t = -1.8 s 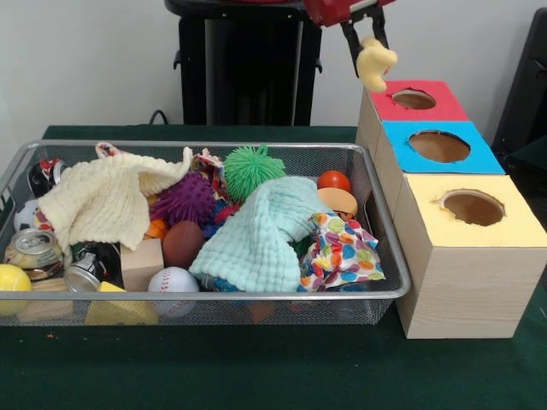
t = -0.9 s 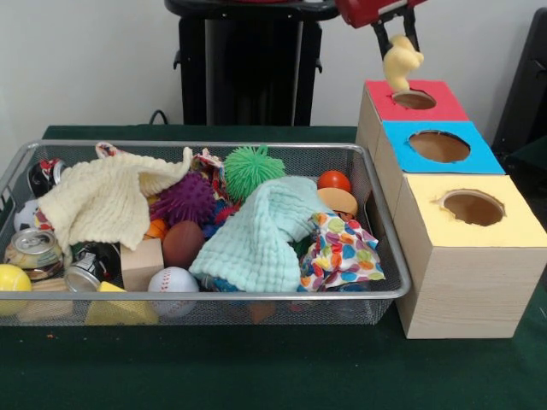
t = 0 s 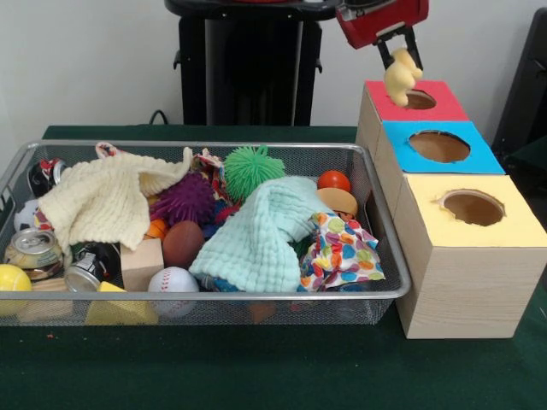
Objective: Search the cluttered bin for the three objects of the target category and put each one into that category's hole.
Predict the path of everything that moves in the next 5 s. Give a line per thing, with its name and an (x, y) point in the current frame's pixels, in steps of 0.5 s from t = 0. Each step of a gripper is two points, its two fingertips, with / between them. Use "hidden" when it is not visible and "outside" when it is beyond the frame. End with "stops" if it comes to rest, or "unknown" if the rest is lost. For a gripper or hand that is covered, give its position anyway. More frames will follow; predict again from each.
yellow plush toy: (402, 77) (415, 59) (427, 45) (423, 49) (419, 53) (416, 54) (415, 58) (412, 68) (407, 77) stops
gripper: (411, 79)/(404, 83) (424, 57)/(418, 61) (436, 42)/(430, 46) (433, 45)/(427, 49) (428, 50)/(421, 54) (425, 51)/(419, 54) (425, 53)/(418, 56) (422, 67)/(416, 70) (415, 76)/(408, 79) (414, 75)/(408, 78) (417, 70)/(410, 73)

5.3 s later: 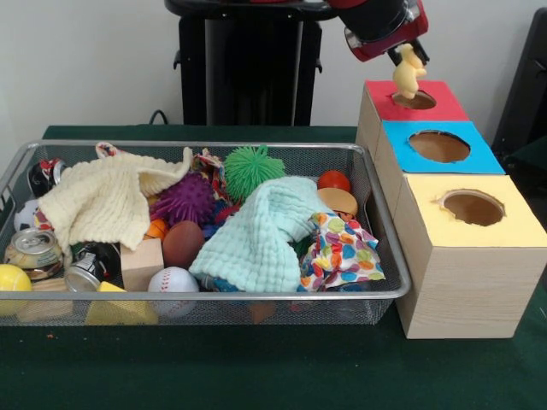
yellow plush toy: (409, 73) (415, 75) (417, 76) (416, 78) (415, 80) (413, 88) (415, 88) (421, 91) stops
gripper: (417, 69)/(410, 72) (422, 72)/(416, 75) (424, 72)/(418, 75) (423, 75)/(417, 78) (420, 77)/(415, 80) (420, 88)/(414, 91) (420, 88)/(414, 91) (436, 84)/(411, 96) (432, 89)/(408, 102) (430, 94)/(405, 107) (419, 101)/(394, 112)

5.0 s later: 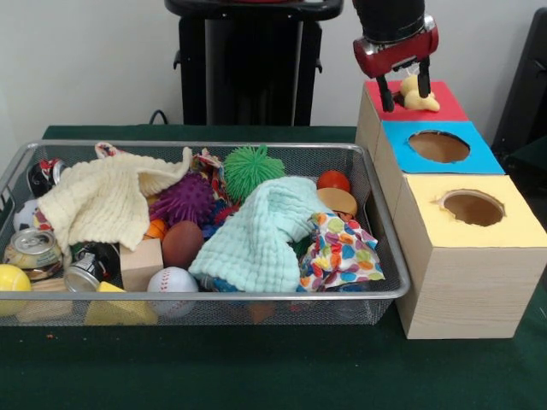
gripper: (418, 102)/(393, 113) (407, 111)/(379, 119) (401, 98)/(373, 103) (411, 79)/(381, 83) (423, 68)/(394, 72) (418, 66)/(405, 68) (412, 65)/(412, 65) (419, 71)/(419, 71) (412, 90)/(412, 90) (402, 108)/(402, 108) (399, 124)/(399, 124)

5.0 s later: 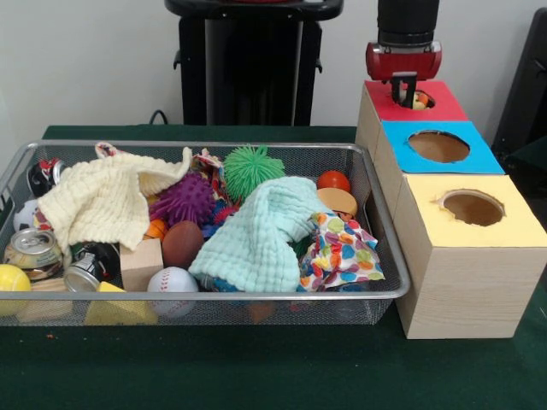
gripper: (399, 123)/(399, 123) (400, 130)/(400, 130) (400, 125)/(400, 125) (401, 114)/(401, 114) (403, 113)/(403, 113) (404, 114)/(404, 114) (400, 125)/(400, 125) (405, 142)/(405, 142) (406, 142)/(406, 142) (406, 128)/(406, 128) (415, 110)/(415, 110)

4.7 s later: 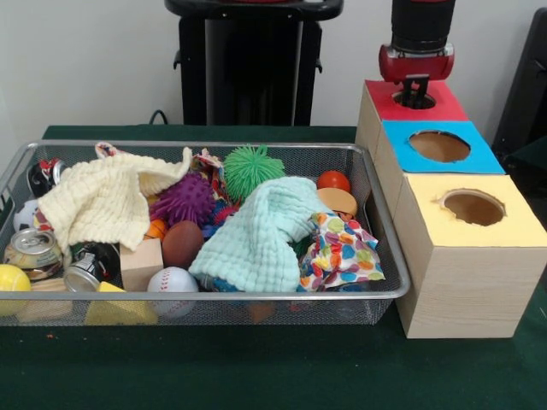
gripper: (411, 119)/(411, 119) (419, 108)/(419, 108) (419, 98)/(419, 98) (413, 84)/(413, 84) (369, 90)/(369, 90) (332, 102)/(332, 102) (328, 114)/(328, 114) (351, 127)/(313, 126) (332, 155)/(295, 154) (316, 205)/(279, 204) (323, 247)/(288, 248)

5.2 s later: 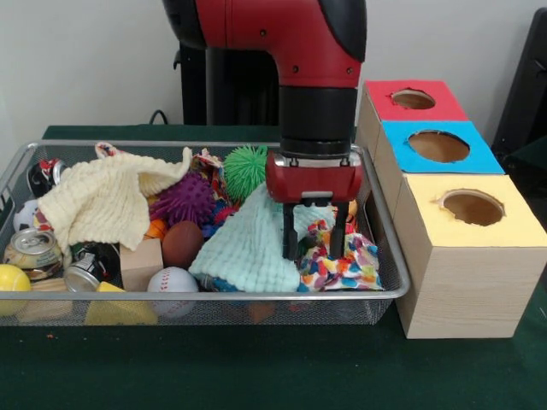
mint green cloth: (261, 237) (259, 239) (250, 240) (217, 237) (173, 229) (161, 221) (160, 223) stops
polka dot cloth: (339, 260) (338, 260) (326, 258) (281, 250) (222, 240) (189, 241) (201, 231) (206, 235) stops
plastic bottle with blue label: (232, 283) (246, 284) (236, 284) (198, 279) (148, 274) (124, 268) (152, 274) (164, 275) stops
white baseball: (174, 292) (174, 292) (172, 292) (156, 293) (126, 293) (116, 291) (132, 292) stops
wooden cube: (142, 265) (138, 264) (137, 264) (132, 262) (126, 258) hidden hidden hidden hidden hidden hidden
yellow wedge block: (120, 307) (120, 307) (120, 307) (106, 306) (78, 305) stops
gripper: (327, 260)/(293, 261) (327, 280)/(296, 282) (313, 274)/(284, 274) (256, 259)/(226, 258) (186, 249)/(154, 245) (149, 234)/(115, 230) (169, 196)/(136, 191) (202, 177)/(171, 174) (224, 175)/(194, 172) (251, 166)/(222, 165) (285, 170)/(258, 171)

